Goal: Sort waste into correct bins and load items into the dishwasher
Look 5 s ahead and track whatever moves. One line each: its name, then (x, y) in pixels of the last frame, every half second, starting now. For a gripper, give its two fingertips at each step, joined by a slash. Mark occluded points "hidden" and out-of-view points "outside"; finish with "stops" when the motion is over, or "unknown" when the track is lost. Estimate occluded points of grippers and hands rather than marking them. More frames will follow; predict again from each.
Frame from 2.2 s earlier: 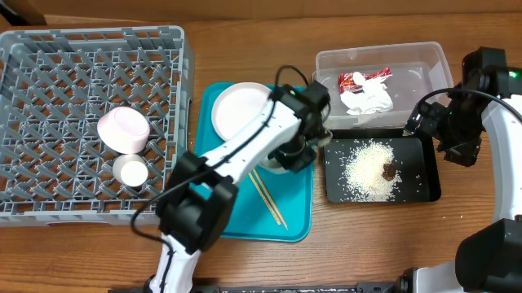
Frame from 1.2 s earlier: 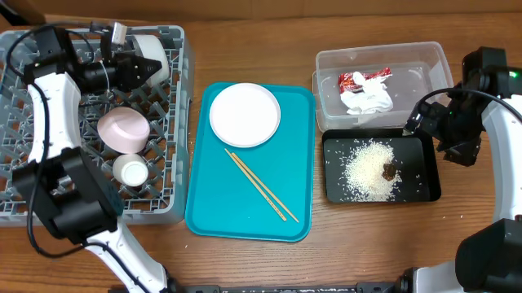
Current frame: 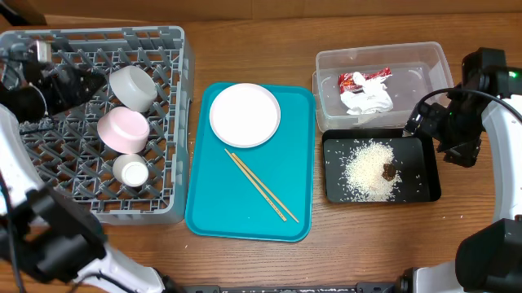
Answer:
wooden chopstick: (265, 187) (265, 187) (265, 187) (265, 187) (263, 191) (258, 194) stops
robot's left gripper: (82, 88)/(106, 78) (136, 123)/(162, 102) (176, 164)/(216, 151) (228, 183)/(260, 168) (239, 208)/(267, 192) (231, 192)/(248, 179) (221, 193)/(242, 180) (225, 195)/(246, 184) (225, 190)/(247, 178) (228, 194)/(250, 183) (230, 195)/(253, 183)

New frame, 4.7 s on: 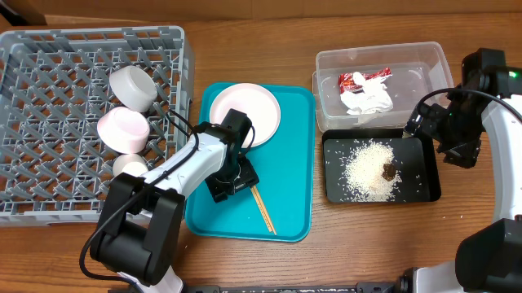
wooden chopstick: (251, 188) (246, 190) (244, 191) (243, 192) (223, 170) (177, 136) (161, 134) hidden hidden (165, 142) (165, 142)
wooden chopstick: (256, 191) (259, 189) (259, 189) (259, 189) (259, 189) (259, 189) (259, 189) (259, 189) (259, 189) (257, 189) (216, 157)
robot's left gripper: (227, 198)/(250, 187) (230, 194)/(253, 183) (238, 191)/(245, 187) (238, 189)/(241, 187) (228, 175)/(229, 175) (151, 117)/(151, 117) (154, 121)/(165, 119) (218, 137)/(234, 134) (251, 188)/(268, 180) (258, 187)/(258, 186) (224, 159)/(224, 159)

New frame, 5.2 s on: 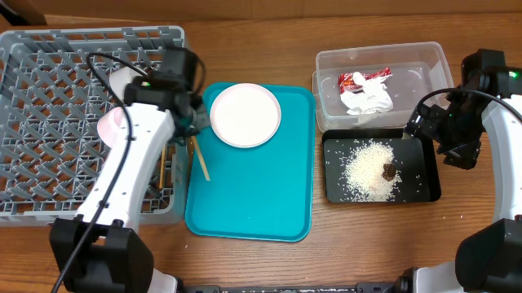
wooden chopstick: (193, 135) (164, 121) (165, 140) stops
pale pink plate: (245, 115) (245, 115) (245, 115) (241, 117) (237, 119) (233, 120) (199, 93) (177, 92) (171, 98) stops
robot's left gripper: (190, 128)/(190, 128) (163, 114)/(164, 114) (162, 122)/(177, 121) (253, 116)/(268, 124) (252, 146)/(259, 150) (262, 132)/(262, 132) (230, 81)/(230, 81) (187, 75)/(187, 75) (144, 86)/(162, 80) (115, 121)/(159, 107) (140, 144)/(185, 139)
robot's right gripper: (404, 139)/(444, 161) (404, 139)/(444, 161) (404, 139)/(444, 161) (404, 138)/(444, 160) (404, 138)/(444, 160) (404, 138)/(444, 160) (404, 138)/(444, 160) (404, 138)/(444, 160) (400, 133)/(438, 155) (329, 99)/(368, 102) (367, 118)/(406, 128)

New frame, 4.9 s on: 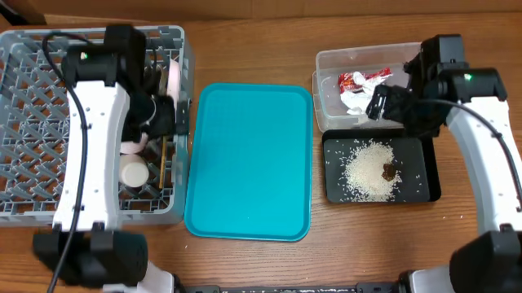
robot's left gripper: (141, 138)/(186, 132) (131, 184)/(179, 179) (130, 186)/(179, 181) (130, 186)/(179, 181) (131, 186)/(179, 182) (131, 186)/(179, 182) (131, 186)/(179, 182) (130, 189)/(178, 184) (147, 176)/(192, 175) (155, 170)/(199, 174) (156, 170)/(199, 174)
robot's right gripper: (367, 113)/(406, 124) (390, 146)/(435, 153) (392, 149)/(437, 156) (394, 146)/(441, 148) (380, 163)/(424, 156) (386, 164)/(429, 164) stops

